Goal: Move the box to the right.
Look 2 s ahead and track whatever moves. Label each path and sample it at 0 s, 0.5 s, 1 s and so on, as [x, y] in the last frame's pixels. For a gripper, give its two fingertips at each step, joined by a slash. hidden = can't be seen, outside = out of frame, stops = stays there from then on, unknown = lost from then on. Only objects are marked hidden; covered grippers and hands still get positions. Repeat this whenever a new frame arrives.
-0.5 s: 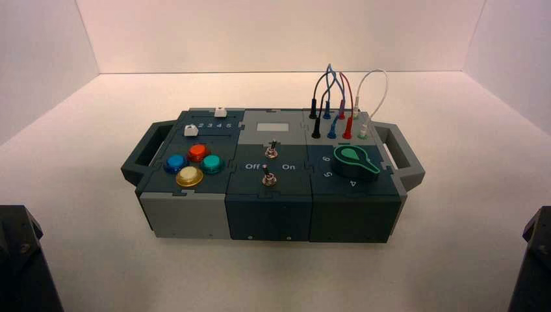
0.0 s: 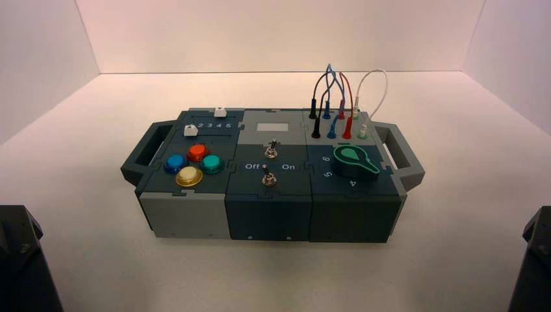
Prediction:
grey control box with handles: [272, 172] [272, 172] [272, 172] [281, 173] [294, 174]
robot's left gripper: outside [65, 3]/[66, 3] [110, 104]/[110, 104] [135, 151]/[135, 151] [171, 155]/[171, 155]
robot's right gripper: outside outside [482, 14]/[483, 14] [476, 14]/[477, 14] outside

